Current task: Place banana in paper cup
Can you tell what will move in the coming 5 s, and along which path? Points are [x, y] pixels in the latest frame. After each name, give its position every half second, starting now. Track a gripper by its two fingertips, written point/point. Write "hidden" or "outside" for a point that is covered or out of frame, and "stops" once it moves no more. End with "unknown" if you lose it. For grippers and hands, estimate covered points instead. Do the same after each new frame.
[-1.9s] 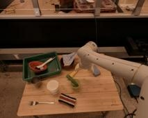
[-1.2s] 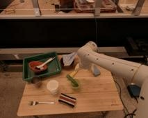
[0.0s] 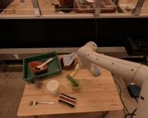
light blue cloth: [69, 59] [69, 59] [69, 59] [71, 60] [74, 61] [76, 62] [76, 62] hidden [77, 61] stops
robot's right gripper: [91, 72]/[75, 70] [88, 71]/[73, 68] [80, 69]/[67, 66] [80, 70]/[67, 68] [81, 70]/[68, 67] [81, 66]/[67, 63] [81, 72]/[67, 70] [81, 75]/[67, 73] [80, 72]/[67, 69] [80, 72]/[67, 69] [77, 71]/[71, 69]

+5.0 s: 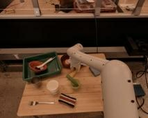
yellow banana: [74, 73] [74, 74] [74, 74] [72, 72] [67, 67] [64, 65] [60, 69] [55, 71] [53, 73] [50, 77] [50, 79]
robot's right gripper: [77, 71]/[71, 69] [74, 73]/[74, 72] [74, 73]/[74, 72] [73, 70]/[72, 70] [69, 62]/[68, 62] [64, 59]/[63, 59] [62, 61]/[61, 61] [55, 63]/[54, 63] [51, 66]/[51, 66] [49, 69]/[48, 70] [48, 72]/[47, 72]

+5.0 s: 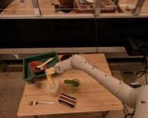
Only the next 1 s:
robot's right gripper: [48, 72]/[47, 72] [48, 72]/[43, 75] [51, 71]/[41, 76]

